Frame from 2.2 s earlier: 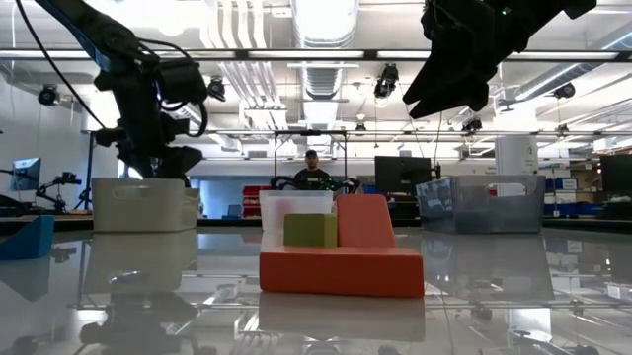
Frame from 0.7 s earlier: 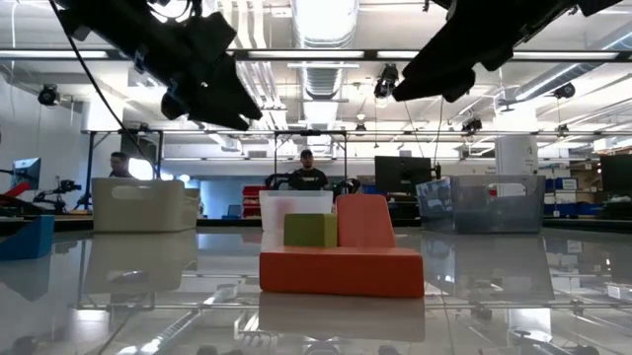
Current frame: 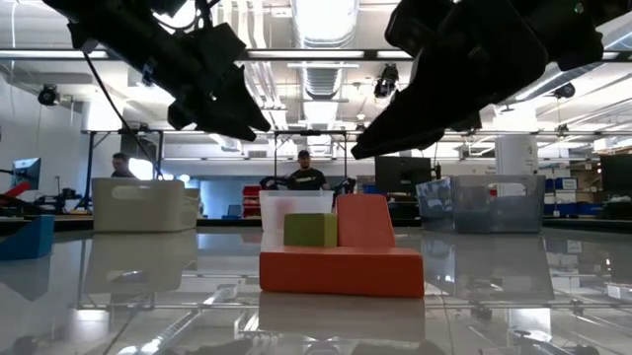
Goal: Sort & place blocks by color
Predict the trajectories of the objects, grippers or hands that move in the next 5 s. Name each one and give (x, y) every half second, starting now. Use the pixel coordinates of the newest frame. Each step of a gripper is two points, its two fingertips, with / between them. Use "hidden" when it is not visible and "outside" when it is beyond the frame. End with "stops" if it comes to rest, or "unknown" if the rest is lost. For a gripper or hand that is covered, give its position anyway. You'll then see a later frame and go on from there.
short red block: (365, 228) (365, 228) (365, 228) (365, 228) (365, 228) (368, 229) (382, 219) (391, 162) (364, 144) (345, 128) (340, 119)
green block: (310, 234) (310, 234) (310, 234) (310, 234) (310, 234) (311, 233) (323, 235) (334, 235) stops
robot's right gripper: (357, 148)/(353, 156) (354, 139)/(349, 148) (326, 42)/(316, 62) (437, 100)/(410, 123) (366, 160)/(345, 172) (345, 205)/(329, 214) (341, 198)/(340, 198) (375, 129)/(375, 129) (349, 112)/(349, 112) (337, 109)/(337, 109) (328, 94)/(328, 94)

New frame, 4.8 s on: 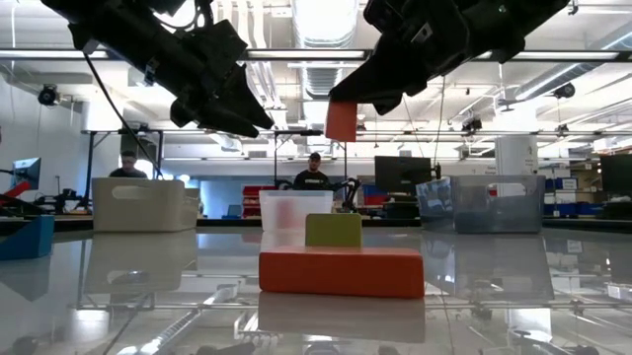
short red block: (341, 119) (338, 117) (354, 136) (352, 133) (357, 88) (332, 114) (314, 146) (306, 185) (299, 216) stops
robot's left gripper: (255, 132)/(267, 125) (257, 128)/(270, 120) (260, 125)/(274, 115) (260, 125)/(274, 116) (260, 125)/(274, 116) (260, 114)/(272, 108) (256, 98)/(266, 90) (254, 98)/(265, 91) (254, 98)/(265, 91) (254, 99)/(266, 88) (252, 92)/(264, 76)
robot's right gripper: (330, 98)/(330, 98) (328, 94)/(328, 94) (341, 114)/(341, 114) (340, 111)/(340, 111) (349, 70)/(349, 70) (329, 82)/(329, 82) (310, 143)/(310, 143) (307, 178)/(307, 178) (308, 169)/(312, 168) (313, 134)/(317, 134) (343, 112)/(345, 114)

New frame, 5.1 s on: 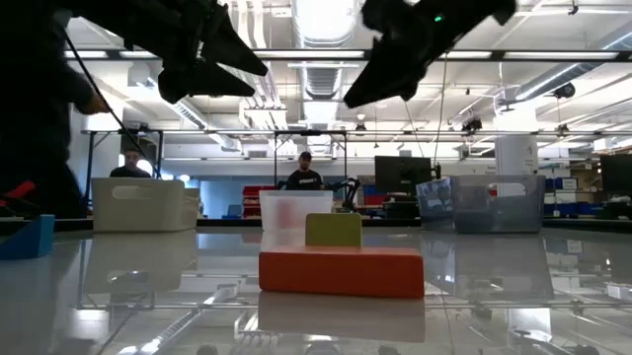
blue block: (24, 240) (24, 240) (24, 240) (24, 240) (24, 240) (24, 240) (128, 160) (223, 83) (283, 14) hidden hidden
robot's left gripper: (252, 91)/(263, 73) (269, 87)/(281, 64) (249, 103)/(260, 68) (83, 177)/(73, 158) (13, 205)/outside (34, 250)/outside (90, 224)/(82, 227) (232, 76)/(238, 59) (290, 18)/outside (290, 2)/outside outside
robot's right gripper: (346, 103)/(348, 105) (362, 73)/(361, 77) (378, 82)/(377, 85) (376, 81)/(375, 84) (376, 82)/(375, 85) (376, 82)/(375, 85) (376, 81)/(376, 84) (360, 19)/(358, 23) outside outside outside

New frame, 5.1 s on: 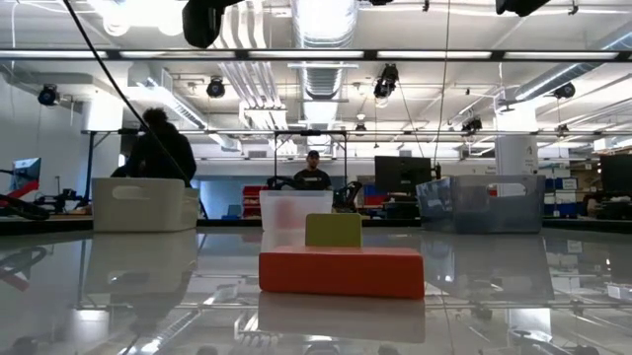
blue block: hidden hidden hidden hidden hidden (294, 3) (350, 71) (422, 144) (465, 196) (466, 220) (466, 220)
robot's left gripper: outside outside outside outside outside outside (255, 32)/(264, 3) (255, 32)/(264, 5) (256, 33)/(264, 6) (256, 34)/(265, 5) (269, 70)/(277, 39)
robot's right gripper: outside outside outside outside outside outside (338, 57)/(344, 58) (443, 155)/(450, 155) (455, 174)/(465, 173) (439, 157)/(451, 158) (412, 114)/(417, 122)

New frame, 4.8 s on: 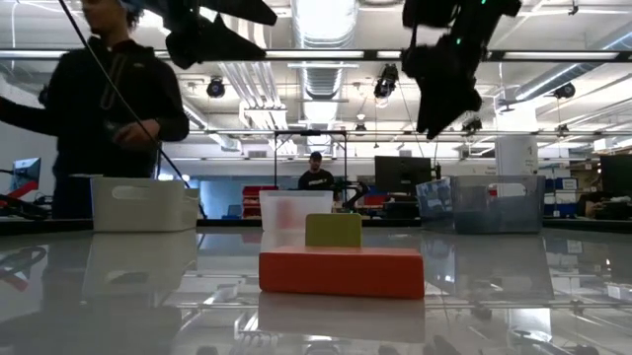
green block: (334, 235) (334, 235) (334, 235) (334, 235) (334, 235) (335, 234) (335, 229) (297, 188) (248, 111) (214, 112) (153, 147)
robot's left gripper: (262, 52)/(271, 22) (282, 106)/(284, 77) (272, 130)/(311, 80) (272, 157)/(344, 120) (276, 225)/(353, 207) (296, 222)/(344, 210) (322, 226)/(331, 224) (293, 198)/(302, 197) (241, 108)/(246, 108) (217, 100)/(220, 101) (154, 139)/(156, 142)
robot's right gripper: (423, 131)/(431, 136) (404, 93)/(403, 108) (400, 102)/(397, 113) (402, 34)/(396, 48) (426, 17)/(418, 32) (427, 19)/(419, 34) (427, 23)/(419, 38) (428, 25)/(420, 40) (428, 26)/(420, 41) (430, 30)/(421, 44) (430, 31)/(422, 46)

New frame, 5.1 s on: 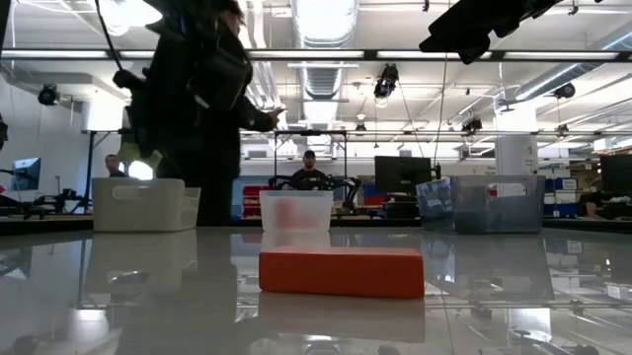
green block: (139, 155) (127, 163) (127, 163) hidden hidden hidden hidden hidden hidden hidden hidden
long red block: (342, 272) (342, 272) (342, 272) (342, 272) (342, 272) (342, 272) (342, 272) (342, 272) (342, 272) (331, 273) (311, 226)
robot's left gripper: (142, 146)/(144, 149) (126, 155)/(129, 159) (127, 154)/(130, 160) (143, 144)/(149, 153) (218, 121)/(226, 123) (244, 62)/(247, 54) (236, 20)/(237, 1) (221, 25)/(218, 5) (214, 34)/(210, 15) (219, 33)/(216, 12) (218, 19)/(210, 2)
robot's right gripper: (430, 31)/(422, 46) (431, 31)/(422, 46) (431, 31)/(422, 46) (431, 34)/(424, 50) (431, 89)/(428, 106) (441, 35)/(425, 64) (403, 8)/(386, 48) (363, 139)/(358, 151) (391, 279)/(383, 246) (362, 307)/(364, 274) (341, 266)/(341, 252)

